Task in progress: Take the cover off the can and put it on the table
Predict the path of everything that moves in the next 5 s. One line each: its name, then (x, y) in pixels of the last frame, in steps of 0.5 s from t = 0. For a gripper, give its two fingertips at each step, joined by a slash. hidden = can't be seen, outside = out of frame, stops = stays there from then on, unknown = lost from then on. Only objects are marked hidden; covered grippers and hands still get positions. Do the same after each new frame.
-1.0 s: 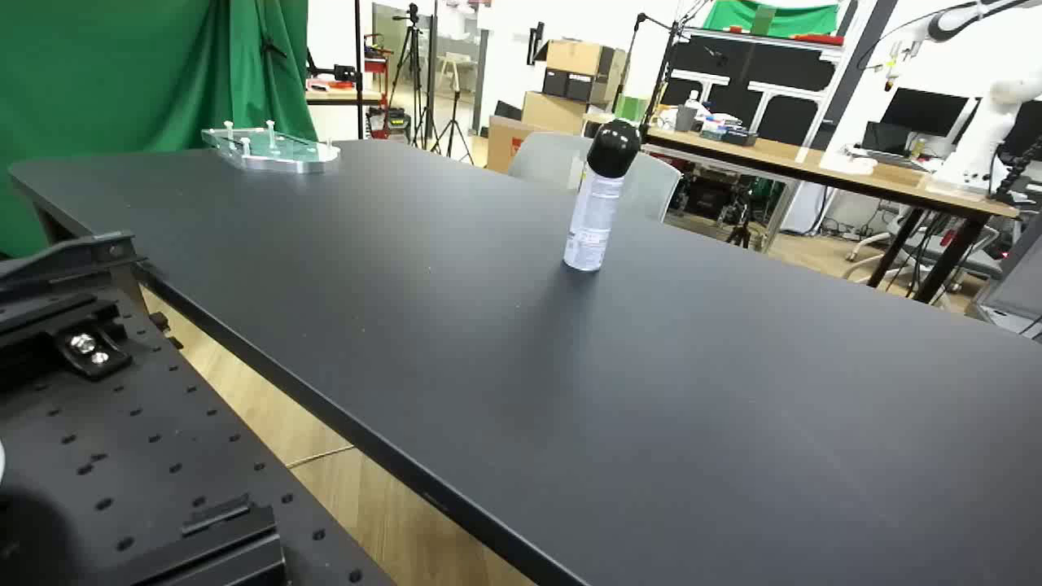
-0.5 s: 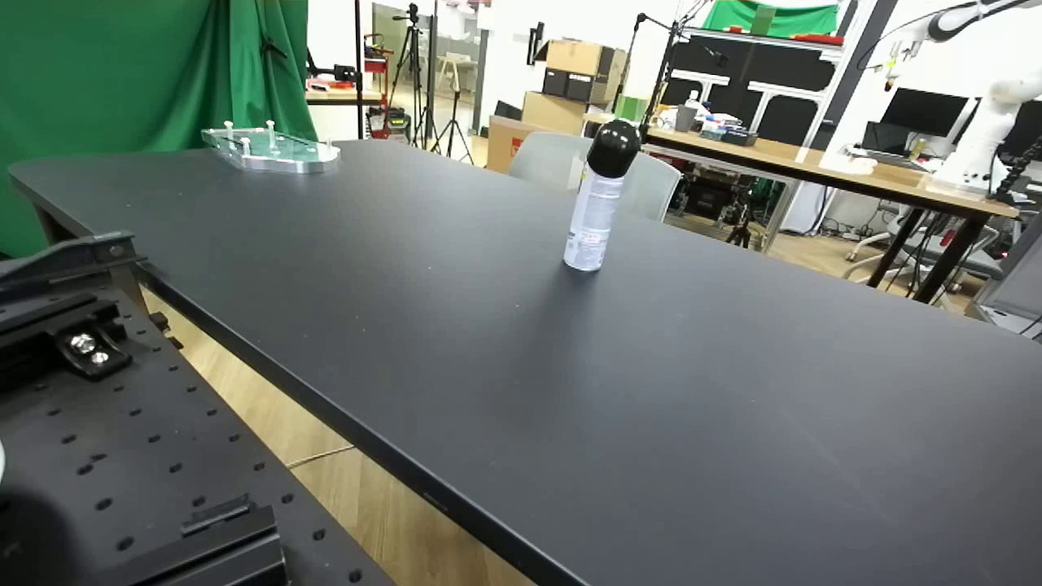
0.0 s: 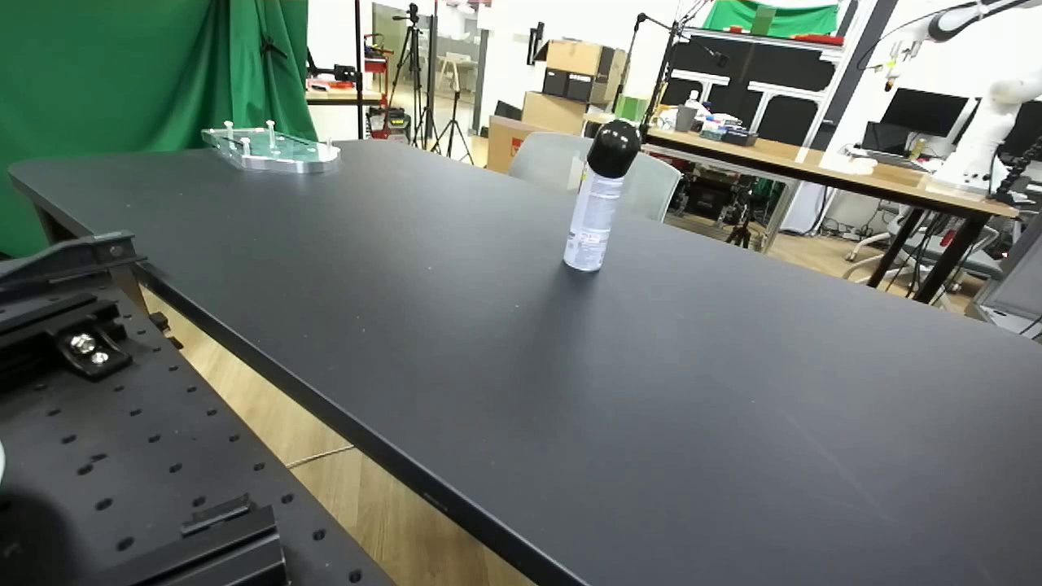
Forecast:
gripper: outside outside outside outside outside (690, 39)/(615, 28) (689, 41)/(614, 29) (681, 82)/(607, 69) (662, 115)/(591, 100) (651, 129)/(581, 113) (656, 135)/(586, 118)

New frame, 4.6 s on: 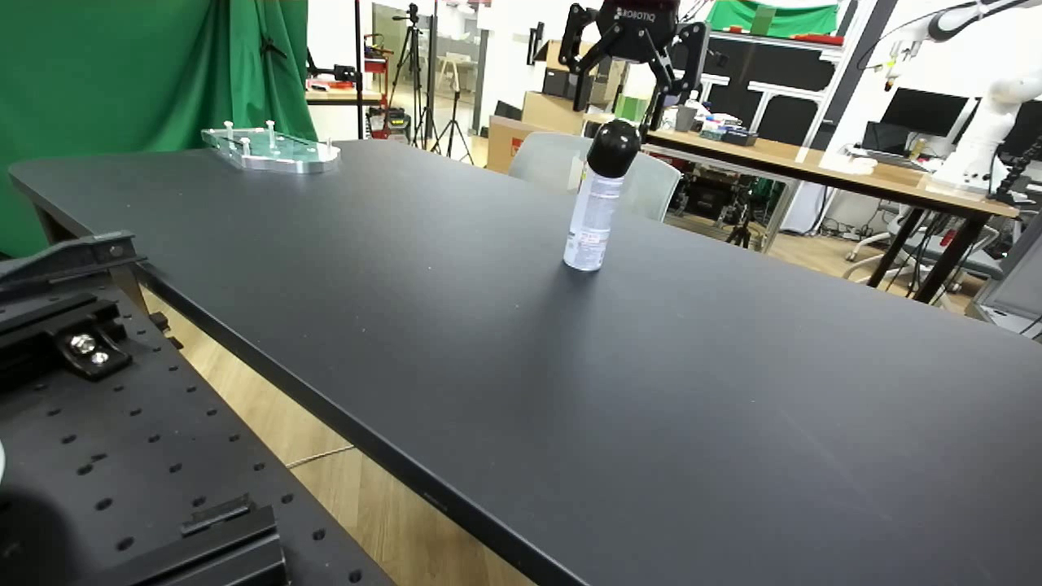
black can cap: (614, 148) (611, 141) (609, 134) (606, 124) (599, 100) (571, 94) (516, 131) (477, 168) (462, 183) (462, 201) (462, 236)
gripper: (652, 129)/(582, 113) (654, 138)/(586, 121) (634, 147)/(593, 135) (633, 122)/(591, 110) (645, 82)/(599, 73) (594, 92)/(549, 86) (540, 126)/(495, 123) (496, 167)/(452, 162) (487, 179)/(445, 172) (484, 195)/(443, 188) (483, 221)/(439, 214)

